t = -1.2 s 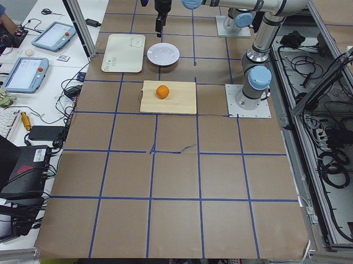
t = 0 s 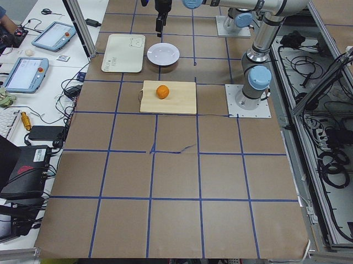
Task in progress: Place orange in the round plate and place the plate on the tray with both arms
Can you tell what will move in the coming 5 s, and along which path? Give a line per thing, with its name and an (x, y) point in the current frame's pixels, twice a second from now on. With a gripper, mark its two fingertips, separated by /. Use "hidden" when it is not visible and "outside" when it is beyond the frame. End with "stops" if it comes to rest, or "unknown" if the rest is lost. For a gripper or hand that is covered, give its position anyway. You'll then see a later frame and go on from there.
orange: (162, 92) (162, 92) (162, 92) (162, 92) (162, 92) (162, 92) (162, 91) (161, 84) (160, 77) (159, 69) (163, 53)
robot's left gripper: (160, 37)/(164, 27) (160, 37)/(164, 27) (160, 37)/(164, 27) (159, 41)/(163, 30) (156, 64)/(158, 54) (158, 88)/(160, 77) (161, 95)/(163, 84) (164, 96)/(165, 86) (160, 93)/(161, 84) (161, 74)/(160, 65) (166, 57)/(163, 49)

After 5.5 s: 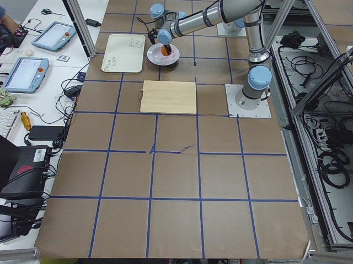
robot's left gripper: (170, 54)/(166, 46) (168, 53)/(165, 44) (164, 47)/(163, 38) (163, 35)/(166, 25) (171, 35)/(173, 25) (169, 38)/(171, 28) stops
robot's right gripper: outside outside outside (159, 10)/(161, 6) (163, 32)/(164, 29) (164, 42)/(165, 40) (165, 46)/(166, 43) (165, 48)/(166, 46) stops

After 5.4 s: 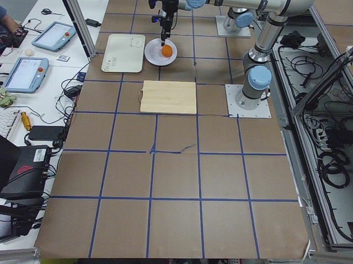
orange: (167, 51) (157, 45) (147, 41) (131, 41) (117, 41) (119, 47) (121, 52) stops
white round plate: (161, 52) (154, 44) (147, 36) (133, 37) (120, 38) (122, 43) (124, 47) stops
robot's right gripper: (163, 47)/(164, 46) (159, 40)/(159, 40) (151, 30)/(151, 30) (134, 28)/(134, 28) (125, 32)/(126, 32) (127, 38)/(127, 38) (129, 41)/(129, 41) (128, 39)/(130, 39) (132, 27)/(136, 24) (144, 6)/(149, 1) outside

